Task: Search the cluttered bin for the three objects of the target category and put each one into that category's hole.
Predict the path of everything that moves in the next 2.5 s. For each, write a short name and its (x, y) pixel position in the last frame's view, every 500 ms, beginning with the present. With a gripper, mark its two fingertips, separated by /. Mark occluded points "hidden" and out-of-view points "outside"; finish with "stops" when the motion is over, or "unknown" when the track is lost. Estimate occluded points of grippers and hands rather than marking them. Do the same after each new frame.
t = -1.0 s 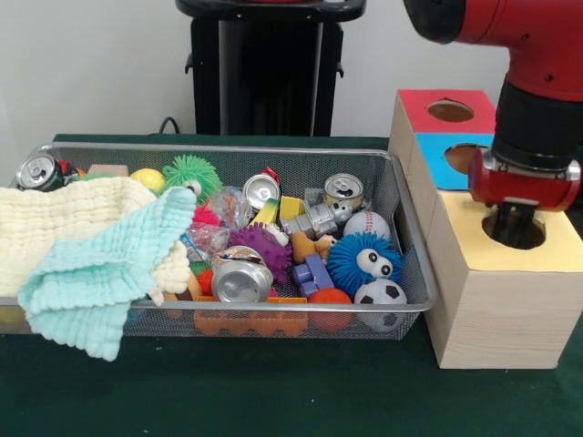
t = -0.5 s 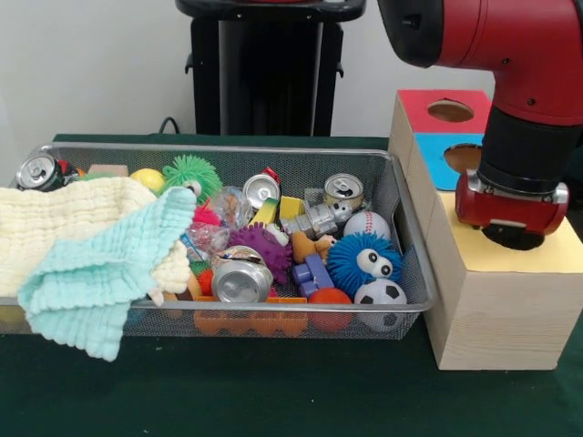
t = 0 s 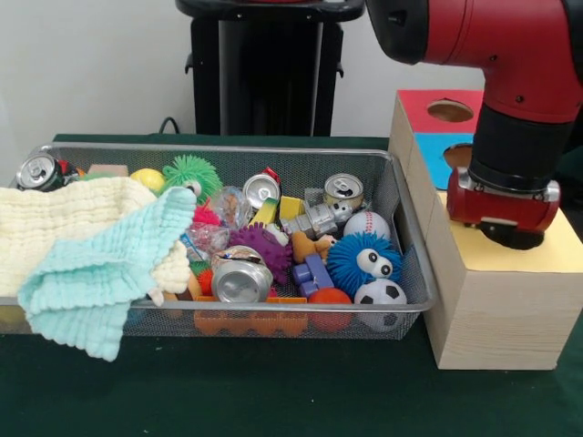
gripper: (478, 279)/(478, 279) (489, 237)/(489, 237) (516, 163)/(516, 163) (523, 107)/(523, 107) (441, 108)/(441, 108) (353, 138)/(353, 138)

